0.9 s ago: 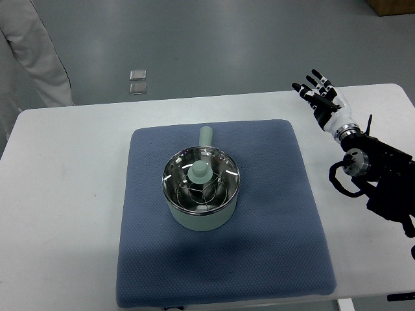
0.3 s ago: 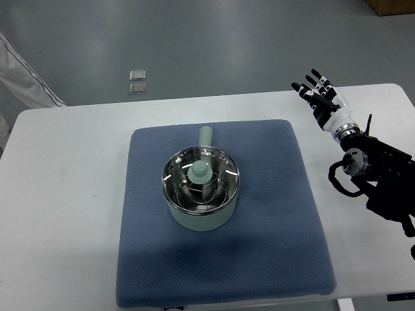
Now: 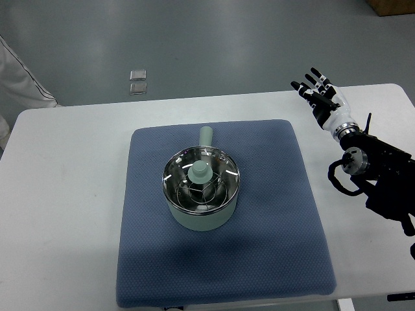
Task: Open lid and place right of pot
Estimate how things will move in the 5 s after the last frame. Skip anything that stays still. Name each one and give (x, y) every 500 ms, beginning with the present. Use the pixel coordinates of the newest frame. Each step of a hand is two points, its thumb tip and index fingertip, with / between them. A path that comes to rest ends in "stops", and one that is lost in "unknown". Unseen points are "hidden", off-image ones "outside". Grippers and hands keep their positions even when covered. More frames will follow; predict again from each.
white and black robot hand: (301, 93)/(292, 84) (300, 92)/(291, 83) (289, 82)/(280, 74) (246, 90)/(234, 50) (226, 130)/(187, 96) (226, 165)/(168, 154) (225, 171)/(169, 168) (223, 169)/(173, 167) (220, 168)/(176, 167) (221, 169)/(181, 169) (220, 171)/(181, 169)

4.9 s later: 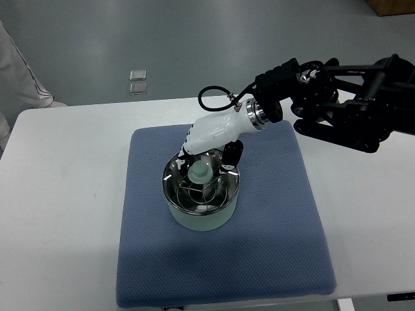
glass lid with green knob: (201, 179) (202, 178) (201, 178) (200, 177) (198, 172) (203, 156) (239, 115) (262, 128) (273, 143) (276, 147) (276, 148)
white and black robot hand: (220, 170)/(181, 169) (220, 171)/(184, 168) (213, 171)/(186, 171) (207, 169)/(188, 173) (204, 163)/(186, 166) (210, 147)/(192, 149) (247, 107)/(231, 105) (269, 122)/(255, 117) (281, 138)/(267, 133) (281, 148)/(266, 140) (278, 121)/(270, 104)

